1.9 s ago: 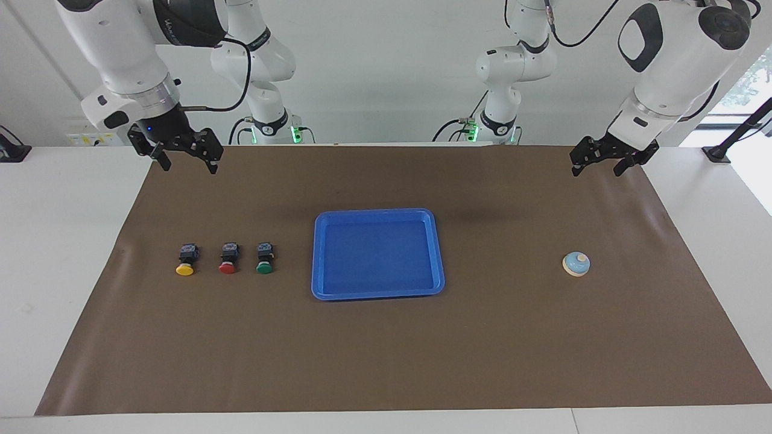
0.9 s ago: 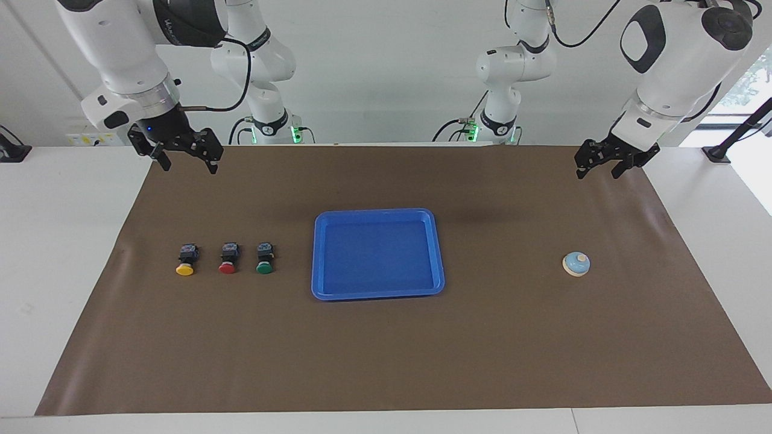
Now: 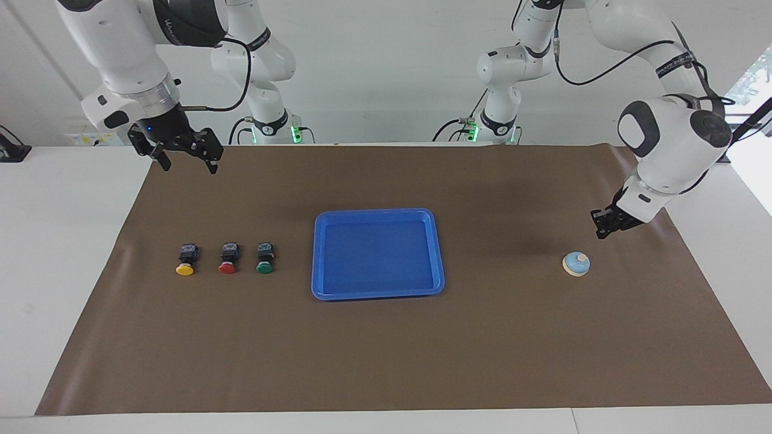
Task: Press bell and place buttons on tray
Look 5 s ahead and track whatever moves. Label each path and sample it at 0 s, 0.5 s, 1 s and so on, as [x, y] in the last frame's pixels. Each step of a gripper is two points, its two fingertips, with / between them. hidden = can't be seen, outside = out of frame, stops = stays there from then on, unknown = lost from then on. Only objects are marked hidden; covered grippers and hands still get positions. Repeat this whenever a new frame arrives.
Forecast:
robot's left gripper: [604, 234]/[604, 234] [590, 255]/[591, 255] [583, 255]/[584, 255] [588, 237]/[591, 237] [578, 191]/[611, 192] [567, 173]/[604, 172] [569, 171]/[605, 170] [567, 170]/[604, 170] [570, 165]/[608, 164] stops
robot's right gripper: [169, 167]/[212, 170] [169, 167]/[212, 170] [169, 167]/[212, 170] [169, 167]/[212, 170] [169, 167]/[212, 170] [169, 167]/[212, 170] [169, 167]/[212, 170] [153, 166]/[196, 168] [157, 191]/[201, 189] [155, 210]/[197, 206] [148, 225]/[189, 221]

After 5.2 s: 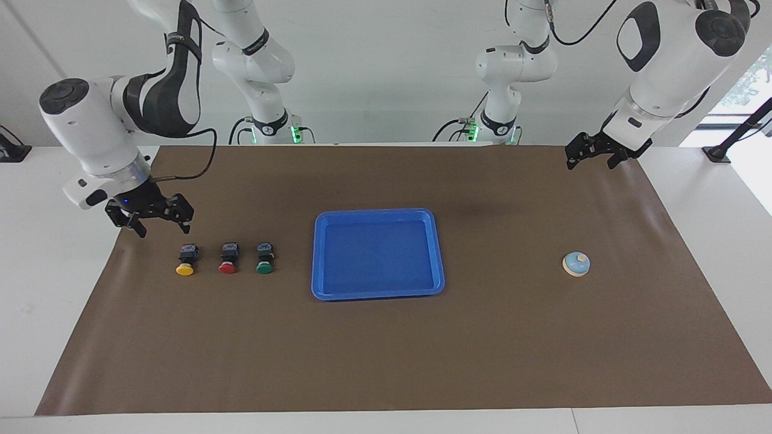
yellow push button: [187, 259] [187, 259] [187, 259] [187, 259] [187, 259] [190, 258] [231, 256] [299, 248] [337, 246] stops
robot's right gripper: [144, 232]/[185, 229] [151, 252]/[191, 248] [161, 260]/[198, 256] [164, 264]/[199, 260] [170, 266]/[203, 262] [184, 267]/[196, 266] [215, 264]/[228, 263] [319, 248]/[331, 250] [334, 251]/[346, 253] [297, 241]/[331, 244] [213, 244]/[248, 243]

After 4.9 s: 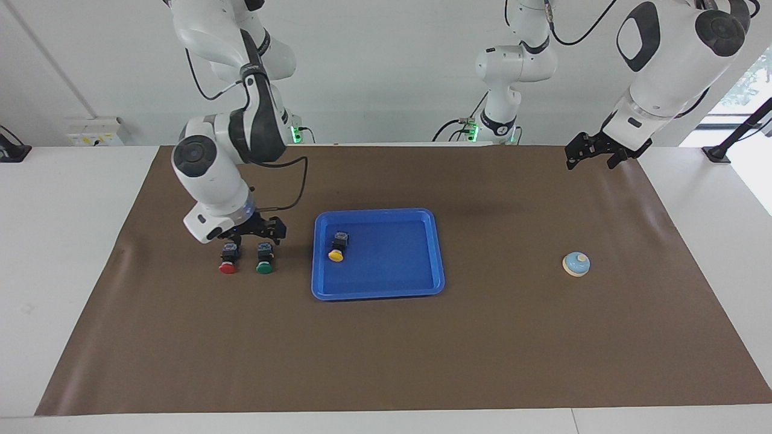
red push button: [228, 258] [228, 258] [228, 258] [228, 258] [246, 255] [326, 247] [362, 245] stops
robot's right gripper: [224, 242]/[260, 242] [201, 253]/[235, 251] [212, 253]/[245, 251] [224, 254]/[239, 253] [275, 244]/[290, 244] [357, 232]/[371, 235] [352, 238]/[373, 242] [290, 238]/[325, 241] [253, 248]/[286, 246] [250, 252]/[282, 248] [258, 255]/[273, 254]

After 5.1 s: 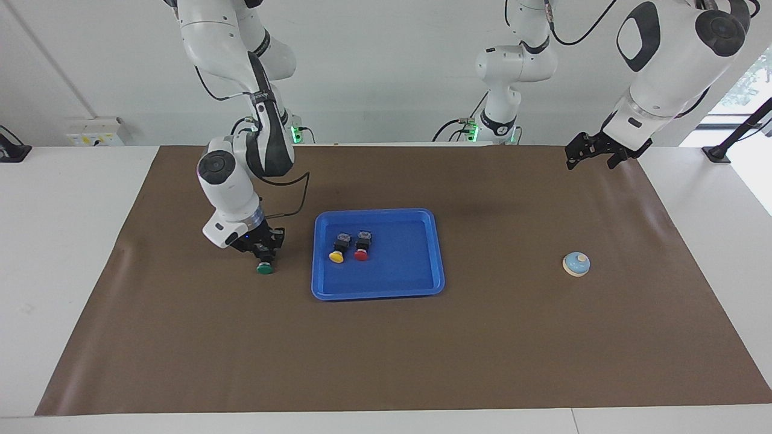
green push button: [265, 258] [277, 253] [384, 240] [386, 251] stops
robot's right gripper: [258, 255]/[272, 254] [298, 240]/[313, 241] [377, 233]/[391, 235] [376, 241]/[397, 244] [344, 233]/[379, 237] [219, 194]/[263, 189] [165, 183]/[209, 179] [160, 181]/[203, 179] [164, 175]/[207, 173] stops

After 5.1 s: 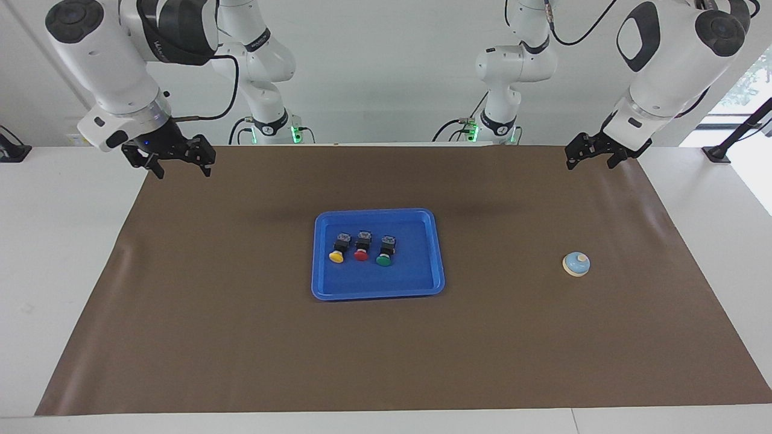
robot's left gripper: [573, 165]/[611, 163] [582, 177]/[603, 175] [599, 219]/[600, 219] [599, 252]/[599, 252] [582, 255]/[582, 255] [587, 247]/[592, 246] [586, 203]/[619, 198] [575, 175]/[610, 172] [574, 168]/[611, 165] stops

